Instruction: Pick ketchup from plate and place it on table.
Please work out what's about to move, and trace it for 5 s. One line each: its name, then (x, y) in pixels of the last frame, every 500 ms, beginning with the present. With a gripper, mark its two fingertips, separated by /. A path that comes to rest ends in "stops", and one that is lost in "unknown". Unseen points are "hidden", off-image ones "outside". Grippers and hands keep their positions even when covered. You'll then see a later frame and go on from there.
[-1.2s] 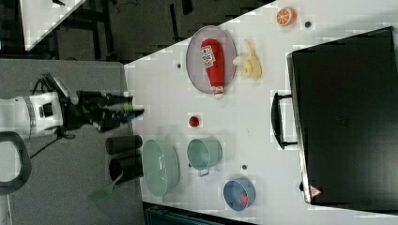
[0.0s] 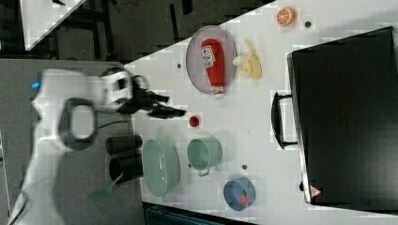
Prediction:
red ketchup bottle: (213, 66) (213, 66) (213, 66) (213, 65) (211, 65) (201, 67) (190, 69) (182, 74) (186, 96) (198, 116) (224, 130)
black robot gripper: (169, 99)/(185, 113) (188, 94)/(200, 101) (203, 87)/(213, 89) (212, 77)/(223, 78) (218, 69)/(229, 69) (205, 70)/(218, 71) (192, 72)/(206, 73) (182, 76)/(196, 78) (187, 101)/(202, 102) (198, 121)/(214, 123) (223, 133)/(237, 136)

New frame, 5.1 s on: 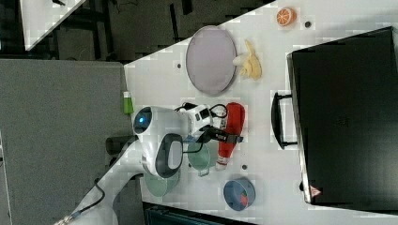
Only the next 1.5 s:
red ketchup bottle: (231, 133) (240, 133) stops
black robot gripper: (229, 135)/(243, 139) (222, 128)/(238, 132) (177, 113)/(196, 125) (126, 98)/(145, 119)

